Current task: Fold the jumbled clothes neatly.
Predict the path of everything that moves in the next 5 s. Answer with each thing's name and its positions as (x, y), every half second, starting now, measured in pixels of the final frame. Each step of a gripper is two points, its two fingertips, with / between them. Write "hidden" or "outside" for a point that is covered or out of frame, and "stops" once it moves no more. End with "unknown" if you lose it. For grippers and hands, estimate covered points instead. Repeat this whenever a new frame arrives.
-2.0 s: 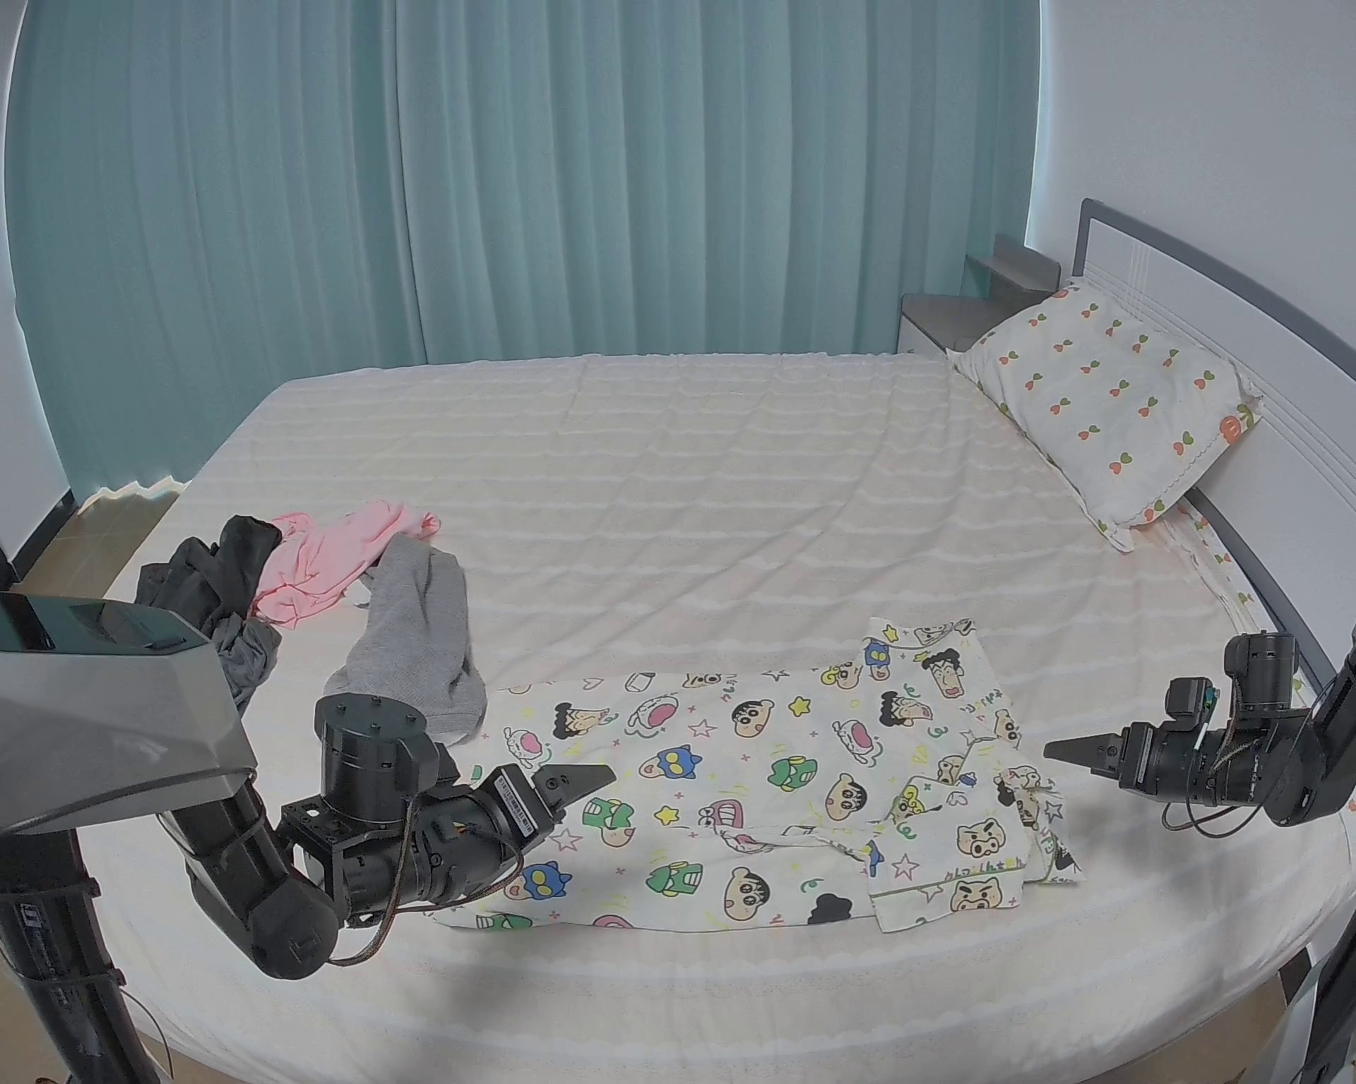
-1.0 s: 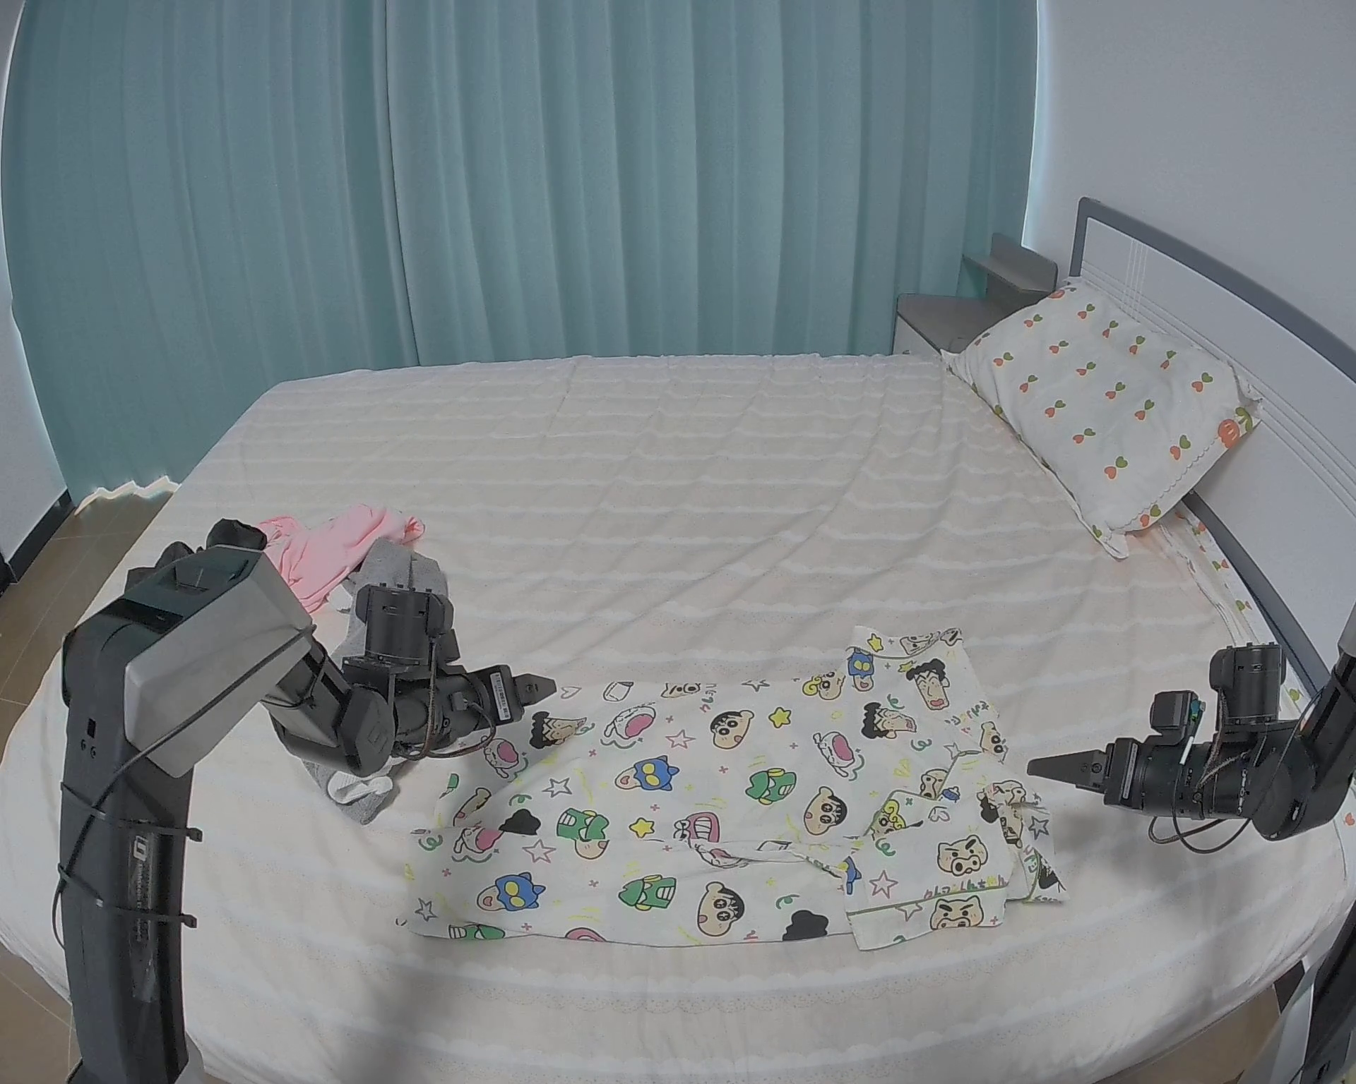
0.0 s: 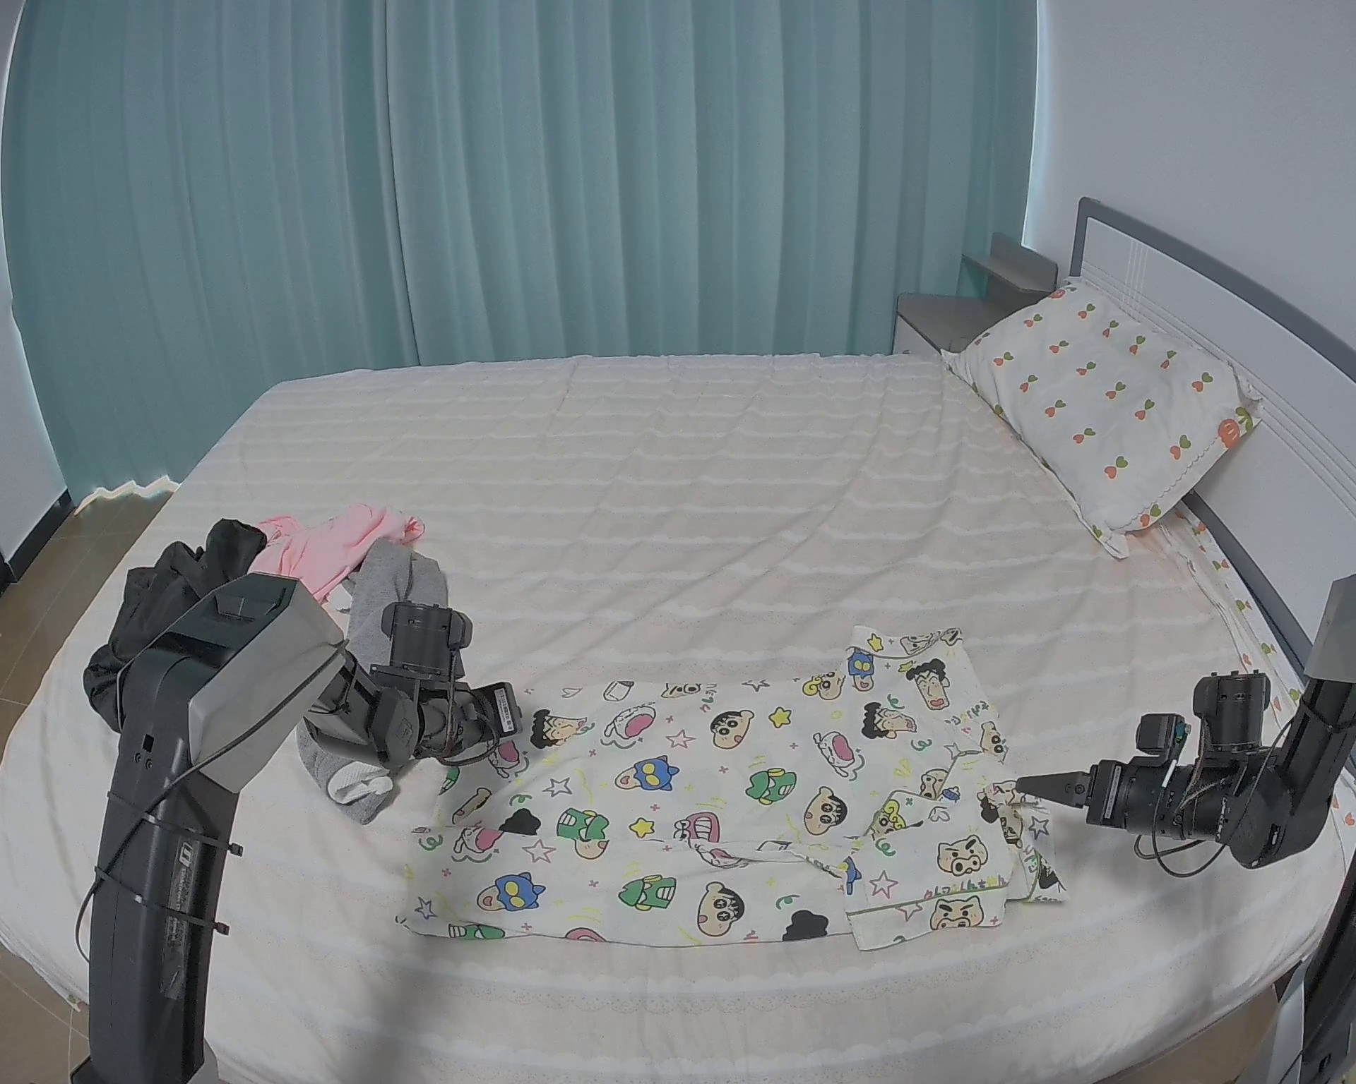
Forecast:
white cartoon-print shirt: (737, 807) (733, 805) (731, 805) (731, 805) (731, 805) (731, 801) (731, 794) (731, 797) (733, 812) (735, 829) (737, 845)
robot's left gripper: (492, 720)/(509, 715) (479, 687)/(483, 686) (484, 677)/(488, 676) (492, 680)/(497, 679) (490, 680)/(494, 679) (484, 671)/(488, 670) (469, 650)/(473, 648) (464, 662)/(469, 661) (457, 700)/(461, 699) (466, 756)/(471, 756) (467, 806)/(471, 806)
robot's right gripper: (1020, 781)/(1070, 793) (1015, 706)/(1065, 728) (981, 655)/(1033, 684) (918, 658)/(976, 680) (920, 681)/(932, 685) (939, 659)/(941, 660) (958, 630)/(960, 632) (971, 636)/(972, 637) (982, 672)/(984, 673) (986, 743)/(988, 743) (983, 792)/(985, 792)

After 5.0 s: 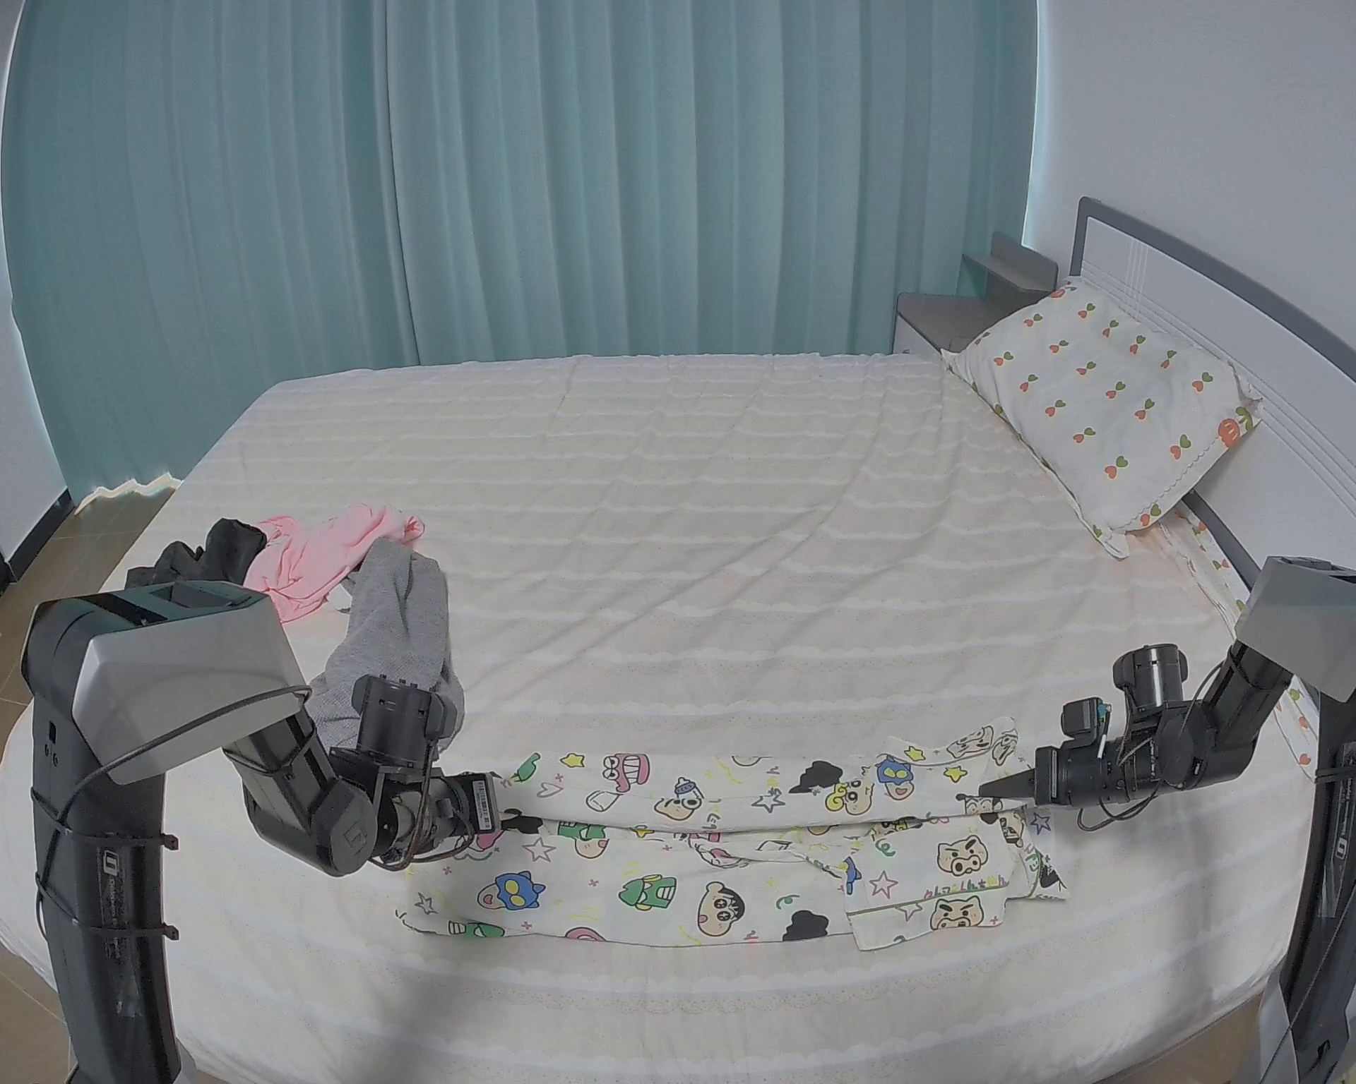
robot's left gripper: (467, 806)/(471, 806) (467, 820)/(475, 820) (420, 819)/(507, 808) (374, 806)/(454, 784) (377, 805)/(428, 746) (392, 817)/(443, 758) (430, 834)/(486, 769) (452, 801)/(505, 728) (452, 809)/(510, 741) (468, 798)/(488, 778) (460, 778)/(463, 776)
robot's right gripper: (983, 792)/(985, 792) (988, 810)/(996, 810) (989, 797)/(1040, 799) (1016, 749)/(1066, 757) (922, 725)/(975, 744) (940, 765)/(994, 789) (979, 715)/(1020, 754) (983, 749)/(1018, 792) stops

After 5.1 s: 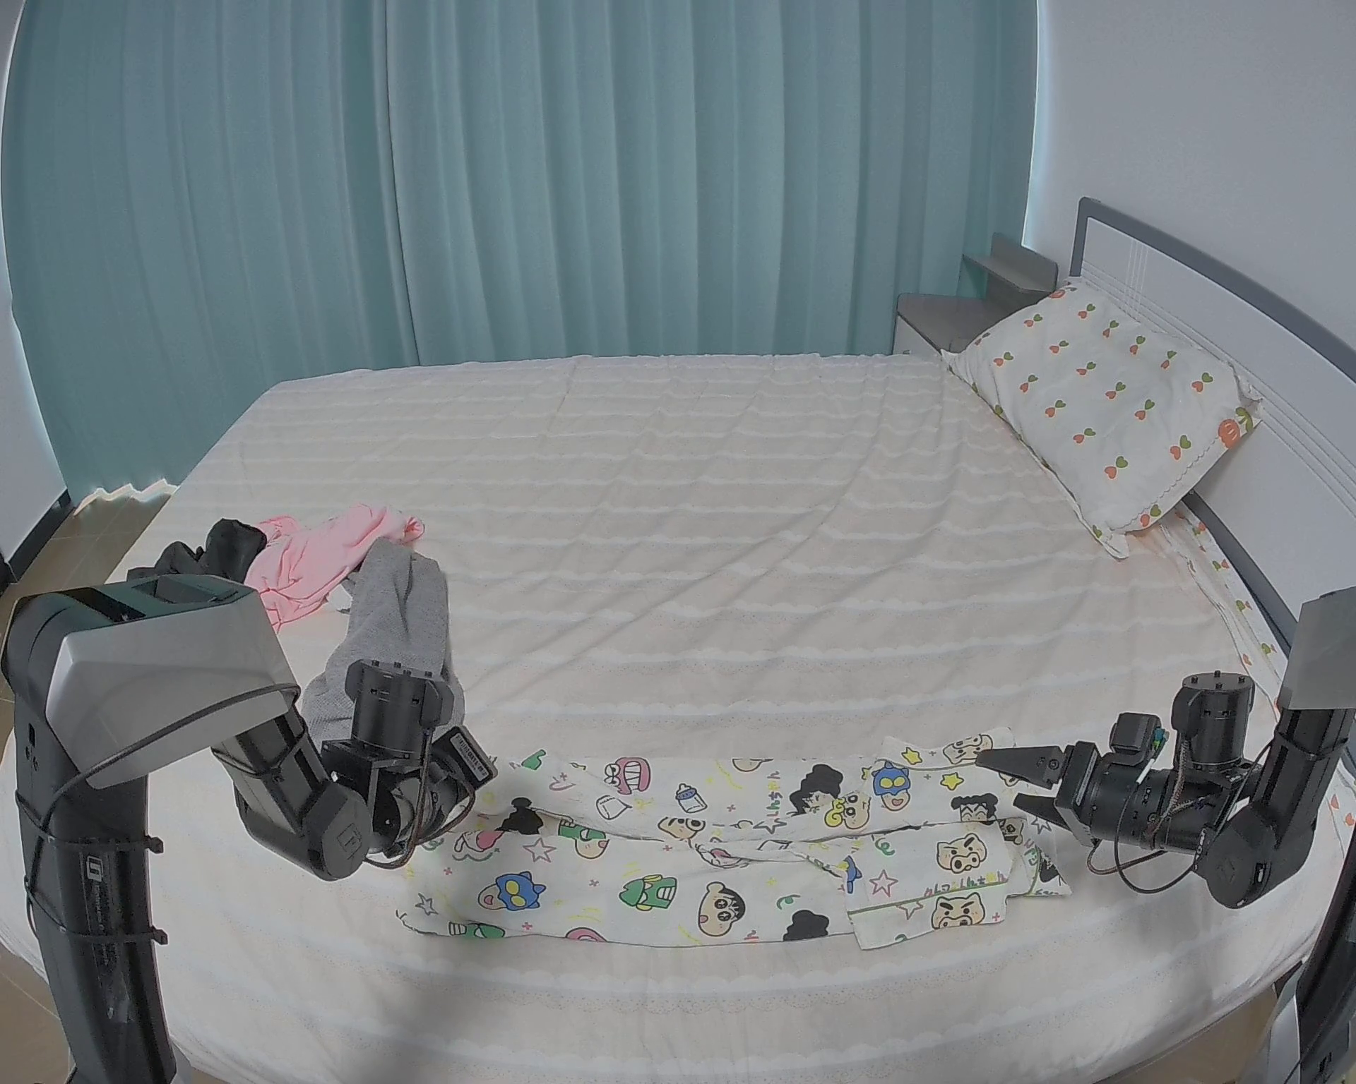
robot's left gripper: (460, 763)/(463, 761) (449, 701)/(453, 700) (443, 785)/(446, 785) (428, 827)/(432, 827) (419, 845)/(422, 845) (381, 808)/(406, 804) (398, 830)/(472, 817) (404, 809)/(477, 790) (416, 825)/(493, 819) (432, 827)/(489, 826) (454, 831)/(459, 831)
robot's right gripper: (980, 758)/(1016, 800) (980, 761)/(1016, 803) (978, 763)/(1014, 805) (974, 769)/(1011, 810) (969, 777)/(1006, 817) (966, 782)/(1005, 820) (965, 785)/(1004, 822) stops

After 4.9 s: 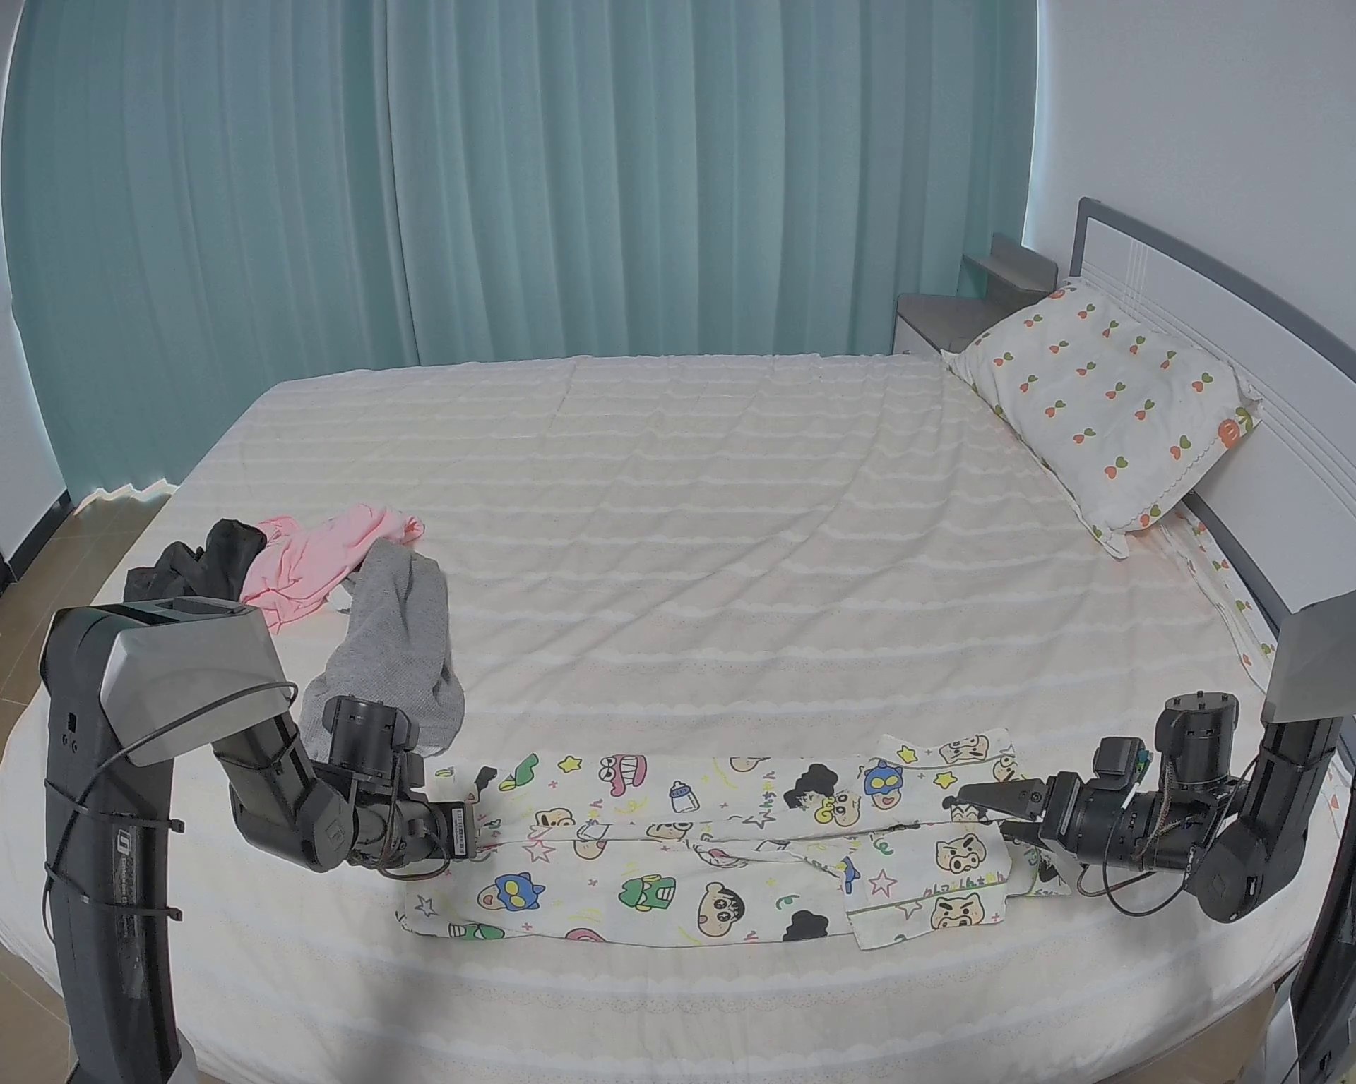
white cartoon-print shirt: (731, 845) (712, 847) (694, 849) (676, 851) (670, 851) (670, 851) (662, 848) (639, 841) (589, 830) (568, 820) (628, 822)
robot's left gripper: (457, 833)/(462, 833) (409, 813)/(414, 812) (336, 791)/(341, 790) (370, 821)/(423, 812) (352, 856)/(437, 865) (379, 838)/(444, 849) (407, 833)/(413, 834) (364, 792)/(370, 792) (311, 767)/(316, 767) (318, 717)/(324, 717) (577, 704)/(585, 703)

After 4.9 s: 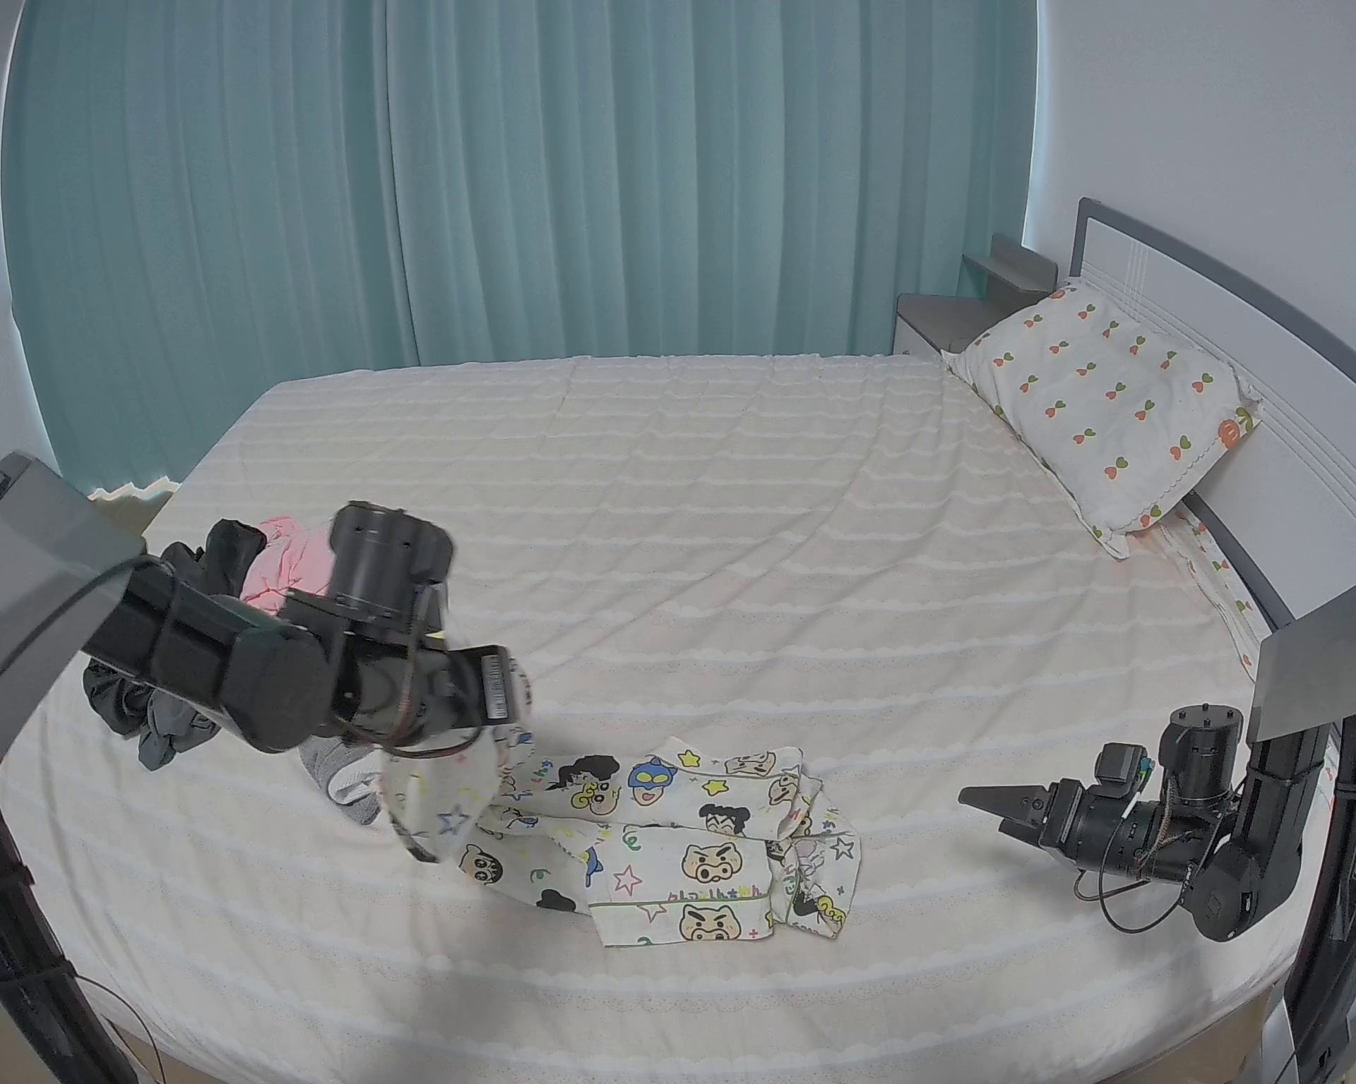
white cartoon-print shirt: (621, 821) (657, 826) (686, 830) stops
robot's left gripper: (516, 699)/(523, 699) (663, 736)/(744, 726) (634, 716)/(740, 689) (468, 801)/(544, 745) (432, 825)/(480, 763) (439, 861)/(486, 803) (438, 869)/(488, 813) (439, 877)/(490, 822) (445, 884)/(499, 833) (447, 889)/(502, 840) (447, 892)/(504, 844)
robot's right gripper: (964, 794)/(1002, 825) (963, 793)/(1002, 824) (960, 796)/(998, 827) (895, 793)/(946, 822) (729, 737)/(802, 775) (581, 726)/(662, 773) (635, 690)/(713, 739) (737, 673)/(808, 725) (679, 734)/(757, 777) (622, 787)/(708, 817) (632, 798)/(675, 811)

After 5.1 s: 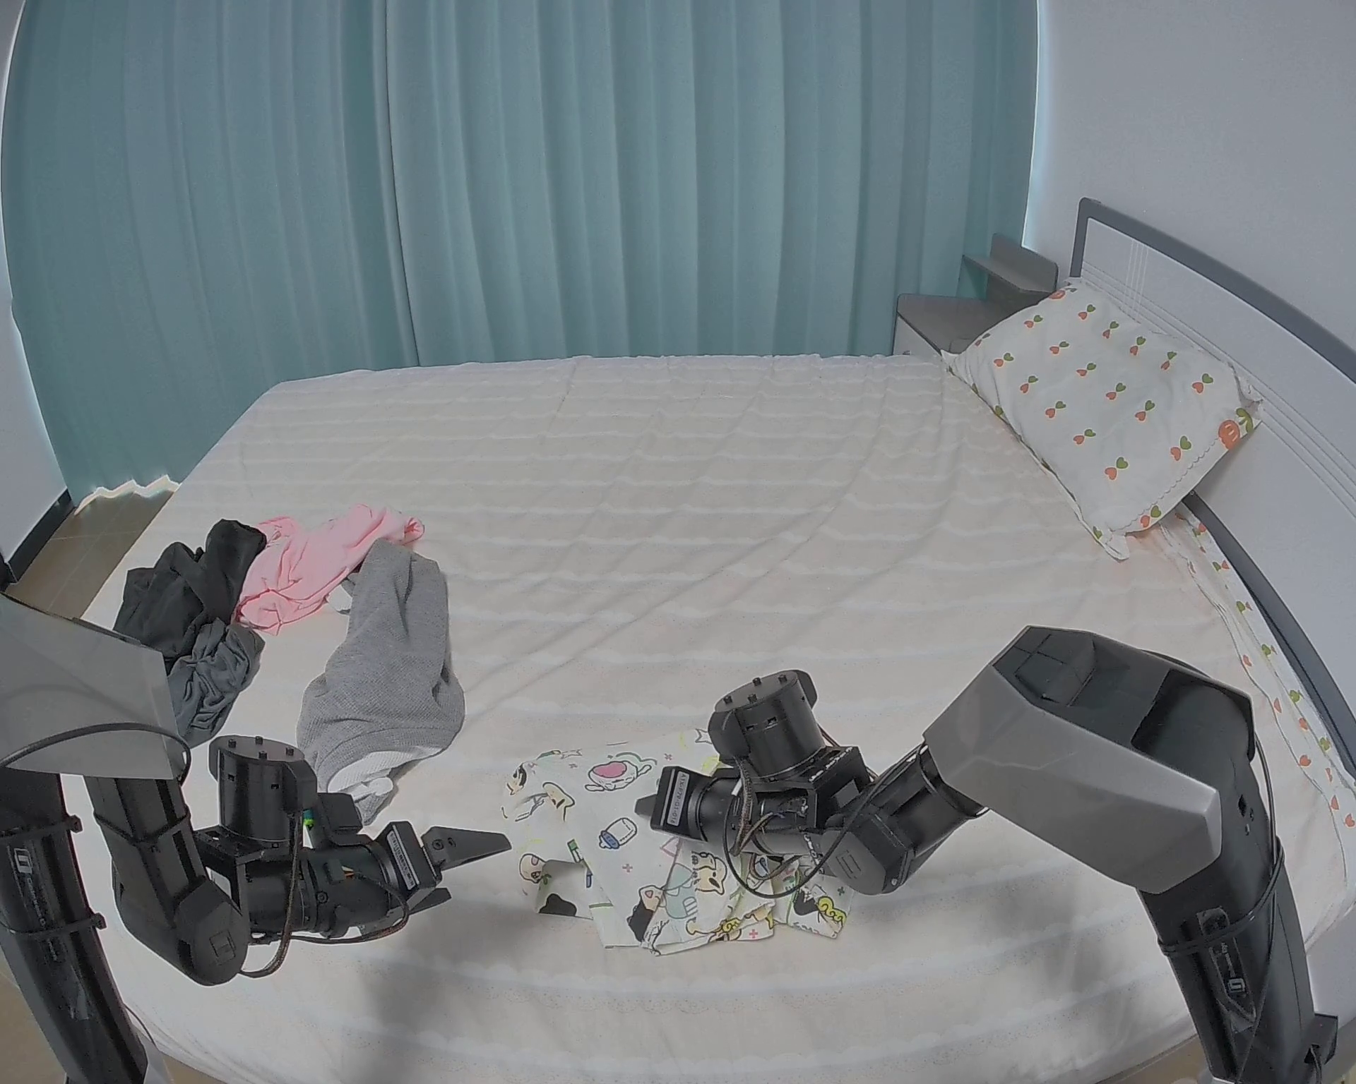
robot's right gripper: (655, 806)/(668, 810) (717, 800)/(721, 801) (781, 760)/(785, 762) (672, 817)/(754, 840) (624, 864)/(715, 874) (604, 898)/(700, 882) (640, 876)/(685, 868) (697, 885)/(702, 884) (723, 860)/(728, 859) (671, 859)/(765, 840) (638, 881)/(730, 862)

